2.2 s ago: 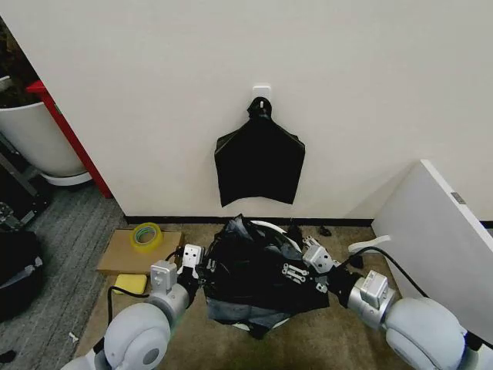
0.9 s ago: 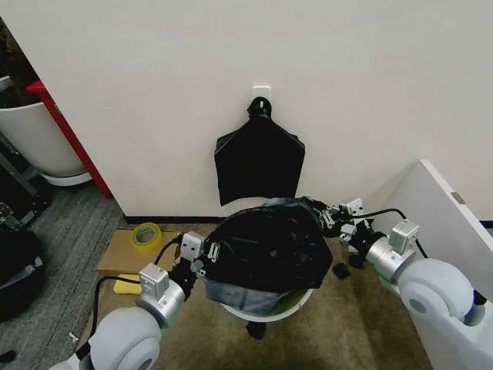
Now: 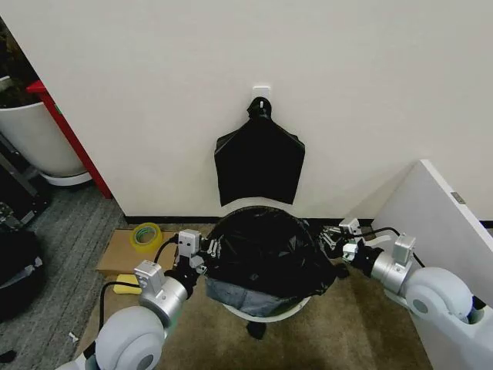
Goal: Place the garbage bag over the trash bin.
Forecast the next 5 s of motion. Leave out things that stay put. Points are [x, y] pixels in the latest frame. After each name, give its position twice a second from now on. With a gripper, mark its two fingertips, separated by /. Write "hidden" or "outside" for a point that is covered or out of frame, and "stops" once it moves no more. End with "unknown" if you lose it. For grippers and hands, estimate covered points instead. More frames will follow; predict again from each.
black garbage bag: [267, 261] [255, 245] [249, 241] [244, 237] [240, 234] [241, 234] [243, 235] [246, 236] [245, 236] [240, 235] [240, 235]
green trash bin with white rim: [260, 265] [255, 254] [250, 249] [245, 245] [241, 241] [243, 242] [244, 243] [247, 244] [245, 242] [240, 237] [239, 237]
robot's left gripper: [221, 226]/[221, 226] [212, 231]/[213, 231] [195, 227]/[196, 227] [200, 227]/[201, 227] [199, 228]/[199, 228] [202, 230]/[203, 230] [203, 229]/[204, 229] [205, 229]/[205, 229] [206, 227]/[206, 227] [197, 225]/[198, 225] [199, 227]/[199, 227]
robot's right gripper: [307, 227]/[307, 227] [331, 208]/[320, 211] [333, 223]/[308, 223] [305, 263]/[281, 259] [289, 256]/[271, 251] [262, 265]/[247, 263] [270, 266]/[257, 266] [271, 270]/[253, 270] [265, 271]/[260, 271] [270, 284]/[270, 284] [269, 285]/[269, 285]

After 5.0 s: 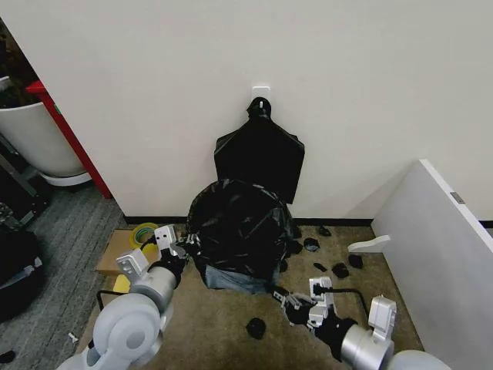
black garbage bag: [240, 235] [245, 240] [250, 241] [239, 240] [229, 238] [246, 249] [270, 262] [273, 260] stops
green trash bin with white rim: [239, 237] [244, 240] [250, 243] [239, 241] [229, 240] [246, 250] [270, 263] [273, 261] stops
robot's left gripper: [199, 227]/[199, 227] [206, 233]/[206, 232] [212, 242]/[212, 242] [202, 241]/[202, 241] [189, 238]/[189, 238] [192, 235]/[193, 235] [232, 244]/[232, 244] [237, 236]/[237, 236] [236, 238]/[236, 238] stops
robot's right gripper: [269, 285]/[269, 285] [265, 292]/[265, 292] [282, 283]/[282, 283] [283, 284]/[277, 286] [304, 277]/[281, 282] [300, 273]/[284, 278] [270, 253]/[270, 253] [258, 256]/[258, 256] [261, 251]/[261, 251] [261, 244]/[261, 244] [253, 245]/[253, 245]

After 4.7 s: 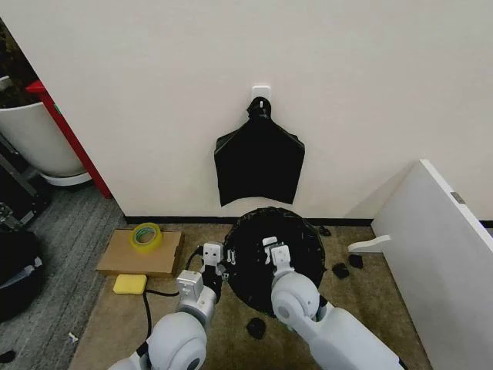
black garbage bag: [274, 261] [276, 263] [277, 266] [276, 267] [273, 267] [255, 264] [250, 265] [249, 264] stops
green trash bin with white rim: [274, 262] [276, 265] [277, 267] [276, 269] [273, 268] [255, 266] [250, 268] [249, 268] stops
robot's left gripper: [233, 239]/[234, 239] [232, 239]/[232, 239] [235, 242]/[235, 242] [235, 243]/[236, 243] [232, 244]/[233, 244] [214, 253]/[214, 253] [216, 264]/[216, 264] [211, 262]/[214, 261] [205, 266]/[223, 259] [178, 247]/[211, 244] [139, 244]/[180, 243]
robot's right gripper: [263, 251]/[263, 251] [261, 250]/[261, 250] [261, 251]/[261, 251] [262, 250]/[262, 250] [257, 242]/[256, 242] [267, 241]/[253, 246] [278, 232]/[248, 242] [280, 232]/[249, 242] [283, 232]/[252, 240] [306, 225]/[274, 231] [368, 228]/[328, 230]

